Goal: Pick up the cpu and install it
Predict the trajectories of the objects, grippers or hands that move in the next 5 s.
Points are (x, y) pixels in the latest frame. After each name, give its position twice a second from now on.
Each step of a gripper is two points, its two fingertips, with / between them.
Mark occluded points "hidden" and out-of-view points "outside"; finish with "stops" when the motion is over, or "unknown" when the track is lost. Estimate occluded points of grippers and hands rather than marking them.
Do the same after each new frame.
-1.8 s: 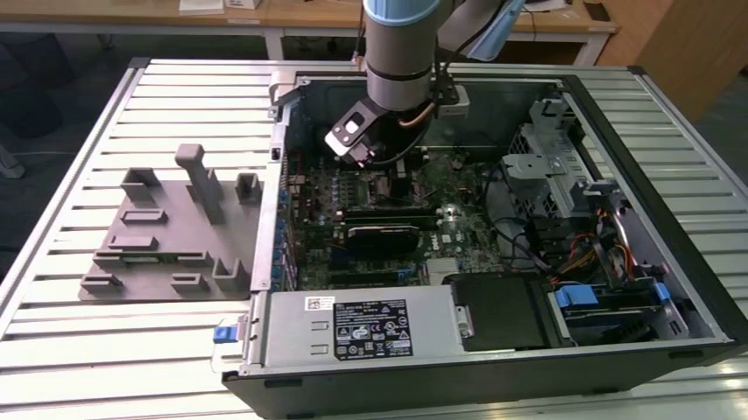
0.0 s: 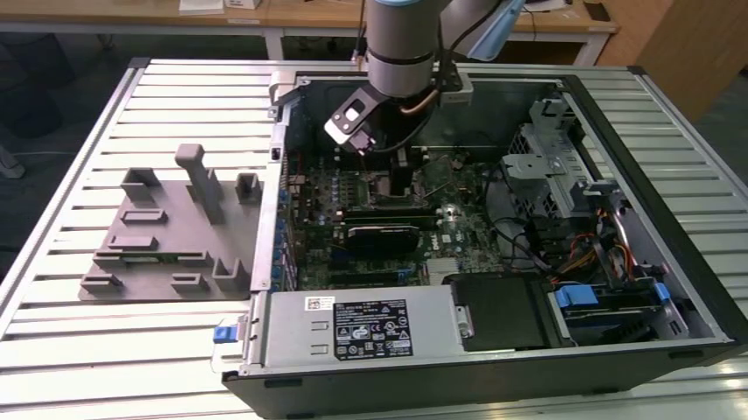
gripper: (395, 197)/(392, 173) (396, 193)/(392, 168) (396, 193)/(392, 168) (396, 191)/(393, 171) (395, 186)/(393, 176) (394, 182)/(394, 181) (394, 181)/(394, 181) (397, 181)/(397, 181) (398, 181)/(398, 180) (399, 175)/(398, 175) (399, 169)/(399, 169)

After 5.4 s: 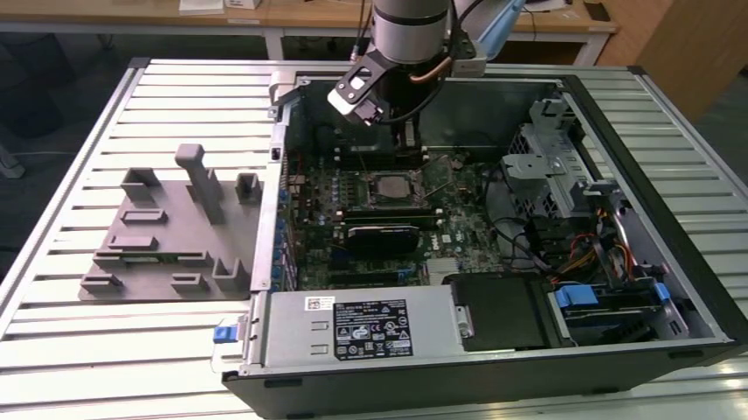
gripper: (400, 168)/(400, 167) (400, 168)/(400, 167) (400, 168)/(400, 167) (400, 166)/(400, 166) (400, 165)/(400, 164) (407, 164)/(407, 164) (414, 164)/(414, 164) (421, 164)/(421, 164) (424, 164)/(424, 164) (428, 164)/(428, 164) (434, 164)/(434, 164)

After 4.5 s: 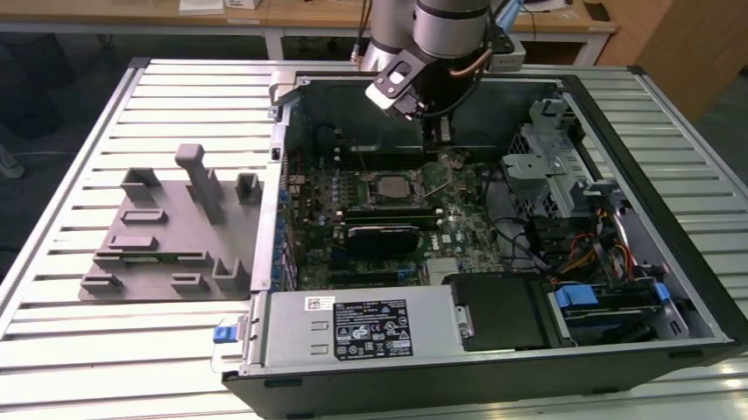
gripper: (428, 164)/(428, 164) (434, 164)/(434, 164) (442, 164)/(442, 164) (452, 165)/(452, 164) (462, 166)/(462, 165) (464, 169)/(464, 169) (463, 173)/(463, 173) (463, 174)/(463, 174) (461, 174)/(461, 174) (455, 174)/(455, 174) (450, 175)/(450, 174)

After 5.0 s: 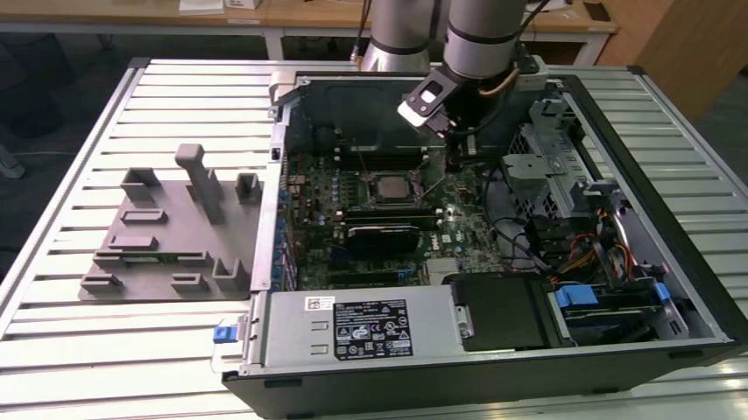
metal CPU socket retention frame: (431, 174) (428, 173) (423, 172) (416, 170) (407, 177) (398, 184) stops
gripper: (450, 175)/(450, 174) (445, 175)/(445, 174) (439, 175)/(439, 174) (432, 175)/(432, 175) (424, 175)/(424, 175) (423, 175)/(422, 175) (419, 176)/(419, 175) (408, 177)/(408, 177) (399, 179)/(399, 179) (392, 182)/(392, 181) (388, 185)/(388, 185)

